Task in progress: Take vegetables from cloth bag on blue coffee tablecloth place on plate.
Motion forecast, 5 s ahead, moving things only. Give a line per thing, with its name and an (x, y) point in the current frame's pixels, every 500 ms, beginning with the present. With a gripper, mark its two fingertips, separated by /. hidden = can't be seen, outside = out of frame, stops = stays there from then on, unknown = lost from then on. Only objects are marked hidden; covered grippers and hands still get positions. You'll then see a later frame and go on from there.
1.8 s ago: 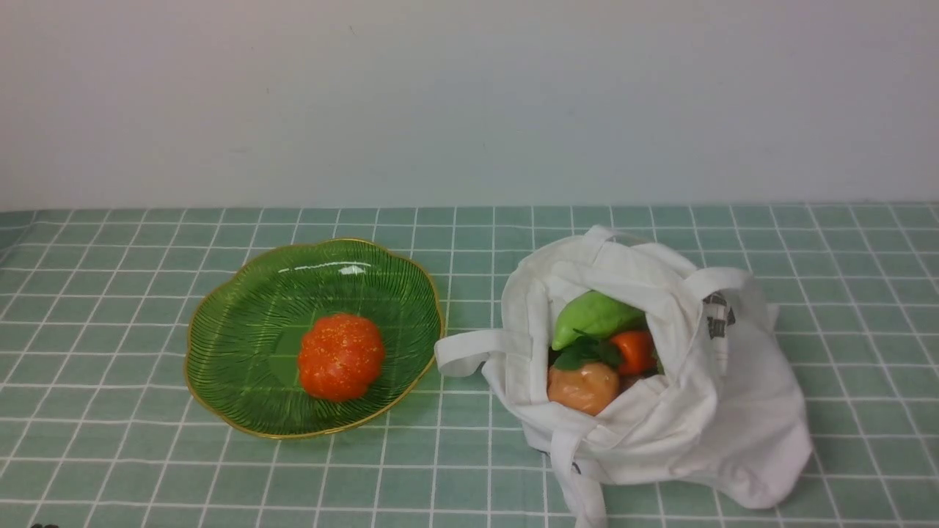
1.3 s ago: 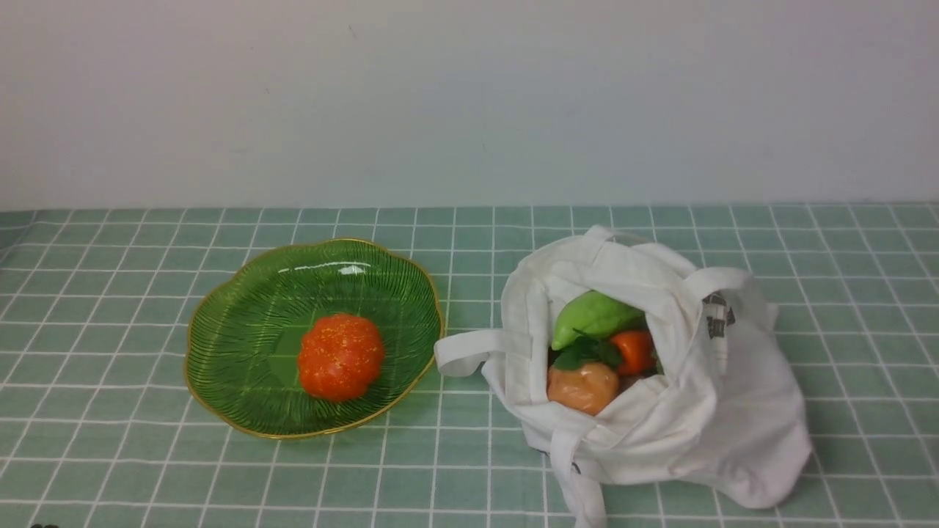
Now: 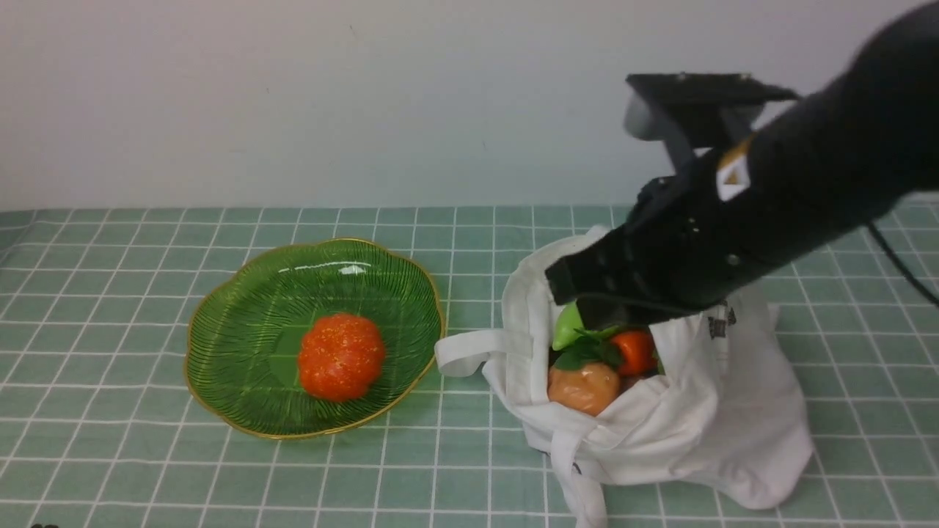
brown potato: (585, 389) (585, 389) (587, 387) (593, 383) (600, 393) (602, 400) (603, 404) (602, 368) (571, 254) (421, 208) (378, 265)
robot's right gripper: (596, 308)/(596, 308) (599, 327)/(609, 327) (553, 319)/(614, 329) (584, 332)/(648, 336) (598, 320)/(661, 305) (584, 391)/(643, 367) (578, 421)/(635, 398) (587, 372)/(640, 348) (592, 279)/(654, 258) (407, 224)/(463, 214) (381, 279)/(427, 264)

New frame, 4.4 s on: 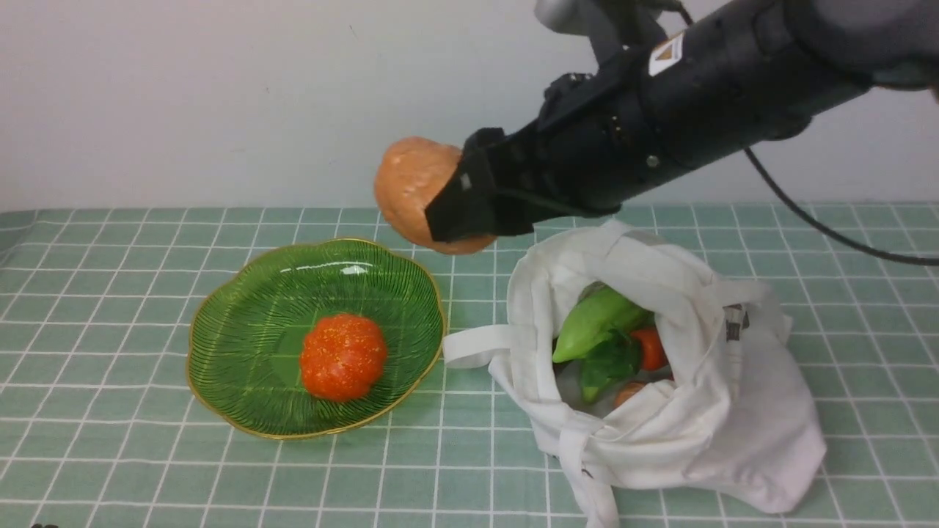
brown potato: (433, 195) (374, 261) (393, 280) (395, 296) (396, 305) stops
robot's right gripper: (439, 218)/(496, 208) (368, 278)/(416, 262) (381, 297)/(427, 285) (445, 172)/(492, 150) outside outside outside outside outside outside outside

